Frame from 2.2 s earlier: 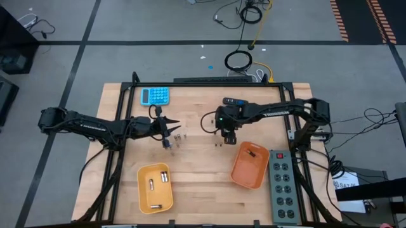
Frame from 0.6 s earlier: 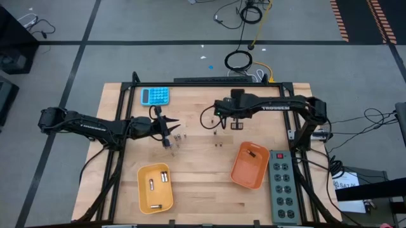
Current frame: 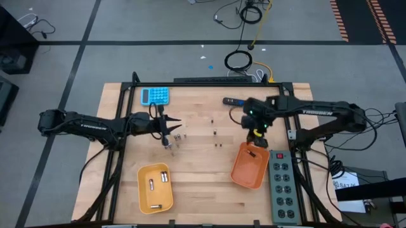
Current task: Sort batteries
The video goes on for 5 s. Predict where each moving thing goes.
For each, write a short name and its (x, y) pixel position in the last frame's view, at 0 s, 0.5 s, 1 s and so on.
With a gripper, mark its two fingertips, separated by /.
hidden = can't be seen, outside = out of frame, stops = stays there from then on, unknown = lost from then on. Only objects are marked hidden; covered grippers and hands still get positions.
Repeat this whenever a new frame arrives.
robot's left gripper: (182, 120)/(182, 125) (182, 113)/(183, 118) (182, 112)/(183, 116) (186, 117)/(186, 121) stops
robot's right gripper: (247, 142)/(247, 141) (249, 152)/(250, 147) (231, 124)/(233, 118) (217, 130)/(216, 124) (214, 133)/(212, 127) (214, 137)/(212, 131) (218, 134)/(218, 129) (220, 131)/(220, 125) (215, 123)/(215, 116) (211, 122)/(211, 115) (209, 123)/(210, 118)

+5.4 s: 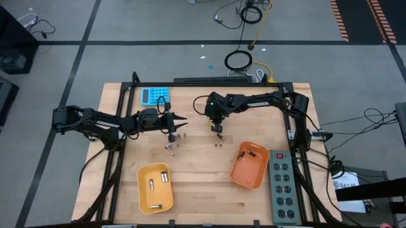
black battery: (213, 121) (226, 137) (235, 150) (242, 161) (244, 165) stops
black battery: (216, 145) (216, 145) (216, 145) (216, 145) (216, 145) (216, 145) (216, 145) (216, 145) (216, 145) (220, 145) (225, 145)
black battery: (221, 144) (221, 144) (221, 144) (221, 144) (221, 144) hidden hidden hidden hidden hidden (231, 155)
robot's right gripper: (210, 121)/(210, 120) (221, 133)/(221, 132) (242, 157)/(242, 156) (244, 155)/(244, 149) (227, 140)/(227, 134) (219, 143)/(219, 136) (216, 146)/(215, 139) (215, 147)/(214, 142) (215, 144)/(215, 144) (214, 142)/(214, 142) (232, 150)/(232, 149)

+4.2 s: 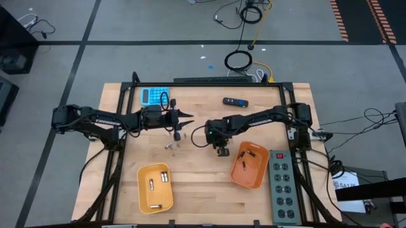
black battery: hidden hidden (220, 137) (220, 137) (220, 137) (220, 137) (220, 137) (220, 137) (219, 136) (212, 136) (197, 141)
black battery: (216, 145) (223, 145) hidden (243, 170) (244, 177) (244, 183) stops
robot's left gripper: (194, 116)/(194, 121) (194, 116)/(194, 121) (193, 117)/(194, 122) (193, 118)/(194, 122) (200, 120)/(200, 124) (216, 121)/(214, 129) (222, 129)/(219, 136) (224, 132)/(221, 138) (220, 135)/(219, 137) (209, 130)/(209, 131) (189, 139)/(189, 141)
robot's right gripper: (215, 144)/(215, 143) (220, 142)/(220, 141) (244, 153)/(244, 152) (243, 152)/(243, 147) (227, 128)/(228, 124) (230, 126)/(232, 123) (234, 128)/(235, 124) (235, 129)/(236, 125) (234, 131)/(235, 128) stops

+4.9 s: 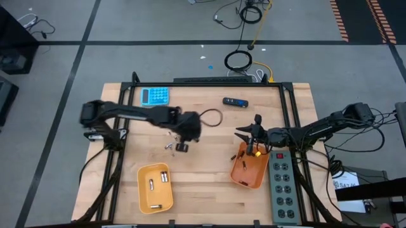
yellow tray: (155, 188) (155, 188) (155, 188) (154, 185) (153, 180) (150, 174) stops
silver battery: (156, 206) (156, 206) (156, 206) (157, 202) (159, 198) hidden (152, 180) (153, 181) (156, 186) (158, 189) (159, 190)
silver battery: (151, 184) (151, 184) (151, 184) hidden hidden hidden (144, 171) (145, 170) hidden hidden hidden
robot's left gripper: (194, 136)/(194, 138) (172, 155)/(171, 156) (163, 162)/(163, 164) (158, 176)/(158, 178) (149, 165)/(150, 167) (146, 159)/(147, 164) (151, 158)/(153, 166) (152, 163)/(157, 169) (148, 166)/(155, 170) (151, 164)/(157, 168) (151, 168)/(155, 171)
robot's right gripper: (234, 133)/(236, 129) (235, 124)/(236, 120) (234, 117)/(236, 113) (235, 111)/(237, 107) stops

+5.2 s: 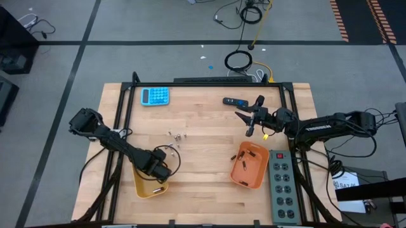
black battery: hidden hidden hidden (191, 151) (199, 147) (207, 144) (207, 143) (207, 142) (225, 143) hidden hidden
robot's left gripper: (152, 169)/(153, 170) (152, 168)/(154, 169) (170, 170)/(171, 171) (188, 153)/(188, 154) (199, 145)/(199, 146) (204, 146)/(204, 147) (206, 144)/(205, 145) (207, 139)/(206, 142) (204, 130)/(202, 138) (211, 131)/(209, 139) (214, 137)/(212, 146)
robot's right gripper: (235, 111)/(237, 108) (235, 112)/(236, 108) (234, 115)/(235, 111) (228, 138)/(228, 132) (215, 148)/(213, 139) (207, 148)/(205, 140) (207, 143)/(206, 141) (207, 141)/(207, 140) (225, 141)/(224, 139) (248, 155)/(248, 154) (252, 158)/(252, 153)

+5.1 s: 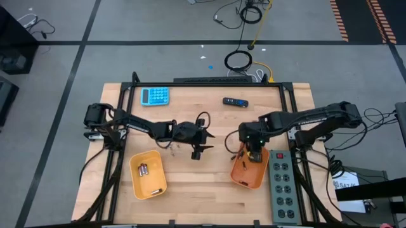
black battery: (233, 158) hidden hidden hidden hidden hidden hidden hidden hidden (247, 156) (247, 156)
robot's left gripper: (215, 137)/(214, 146) (213, 135)/(213, 144) (208, 141)/(208, 150) (206, 138)/(207, 148) (206, 138)/(207, 147) (206, 137)/(206, 146) (205, 136)/(206, 145) (205, 137)/(206, 146) (200, 132)/(201, 141) (186, 124)/(188, 132) (180, 118)/(183, 125)
robot's right gripper: (249, 152)/(249, 148) (229, 154)/(229, 147) (229, 162)/(230, 155) (237, 161)/(238, 155) (235, 161)/(234, 154) (235, 158)/(234, 155) (230, 153)/(230, 153) (240, 156)/(240, 156) (246, 154)/(247, 149) (224, 131)/(225, 126) (220, 111)/(222, 107)

